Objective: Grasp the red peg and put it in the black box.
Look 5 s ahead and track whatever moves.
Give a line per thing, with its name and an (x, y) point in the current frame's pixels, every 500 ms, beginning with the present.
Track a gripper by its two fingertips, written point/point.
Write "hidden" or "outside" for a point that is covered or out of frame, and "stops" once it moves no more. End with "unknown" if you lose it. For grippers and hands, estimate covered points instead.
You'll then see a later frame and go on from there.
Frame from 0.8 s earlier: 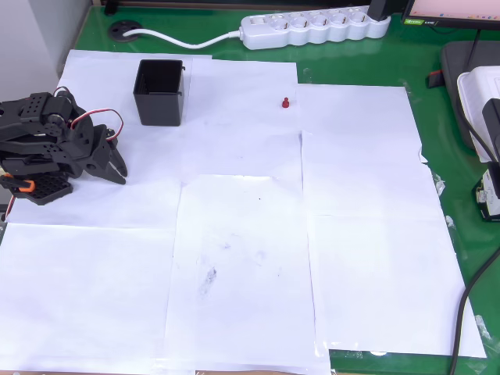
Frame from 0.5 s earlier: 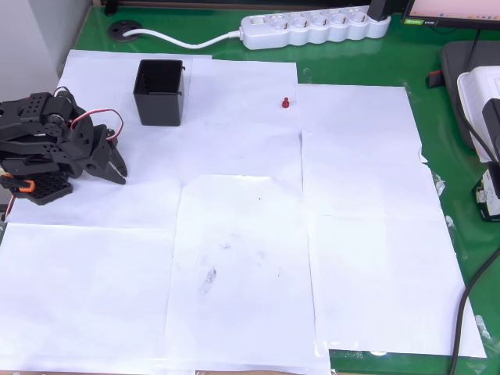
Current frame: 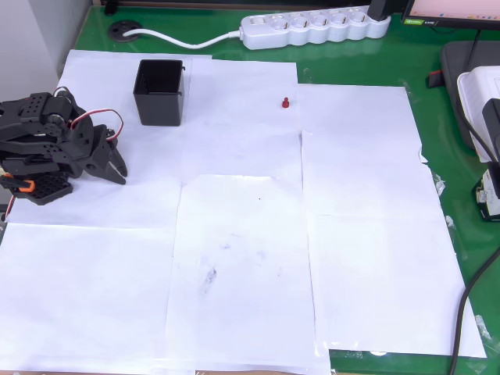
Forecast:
black robot gripper: (125, 184)/(127, 176) (176, 150)/(175, 142) (207, 121)/(205, 113) (236, 106)/(233, 98) (249, 117)/(239, 101) (262, 127)/(245, 104) (276, 127)/(253, 99) (289, 119)/(262, 87) (291, 113)/(264, 79) (290, 109)/(264, 76) (291, 109)/(278, 92)

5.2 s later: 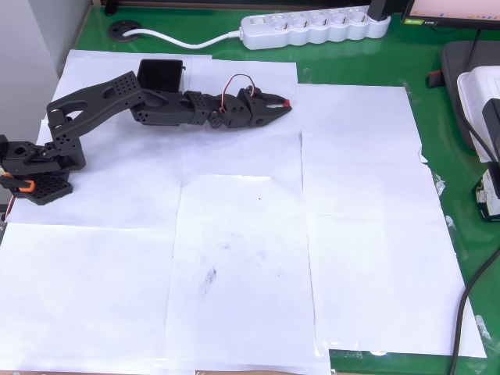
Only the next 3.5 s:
red peg: (286, 104) (287, 92) (277, 43) (208, 29) hidden hidden hidden hidden
black robot gripper: (291, 109)/(287, 102) (292, 96)/(288, 90) (282, 46)/(278, 40) (212, 36)/(208, 29) (162, 52)/(159, 44) (159, 49)/(155, 37) (157, 69)/(153, 57) (135, 149)/(134, 139)

